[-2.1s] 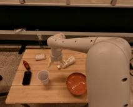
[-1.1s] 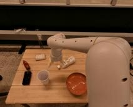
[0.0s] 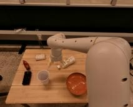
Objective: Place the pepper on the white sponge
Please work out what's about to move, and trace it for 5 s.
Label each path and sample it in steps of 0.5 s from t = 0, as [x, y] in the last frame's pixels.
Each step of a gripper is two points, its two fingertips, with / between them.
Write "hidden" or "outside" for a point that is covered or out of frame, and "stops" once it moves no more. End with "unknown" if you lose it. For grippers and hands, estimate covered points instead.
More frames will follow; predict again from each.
robot's right gripper: [49, 67]/[63, 65] [44, 64]/[58, 60] [31, 60]/[45, 56] [16, 63]/[30, 56] [12, 68]/[25, 59] [13, 69]/[26, 61] stops

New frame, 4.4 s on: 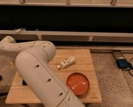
dark red pepper: hidden hidden hidden hidden hidden hidden hidden hidden [29, 61] [32, 60] [36, 59]
robot's right gripper: [13, 69]/[26, 61] [13, 69]/[26, 61] [13, 69]/[26, 61] [15, 69]/[27, 61] [19, 69]/[31, 61] [20, 70]/[32, 63] [21, 70]/[30, 65] [25, 68]/[26, 67] [26, 62]/[27, 62] [31, 59]/[32, 58] [35, 57]/[35, 57]

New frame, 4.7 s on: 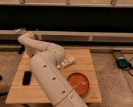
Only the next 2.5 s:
dark red pepper: [35, 60] [38, 59] [40, 58] [41, 58] hidden hidden
robot's right gripper: [33, 58]/[34, 58] [36, 57]/[37, 56] [37, 57]/[39, 56] [35, 58]/[44, 55] [34, 59]/[46, 54] [34, 59]/[45, 55]

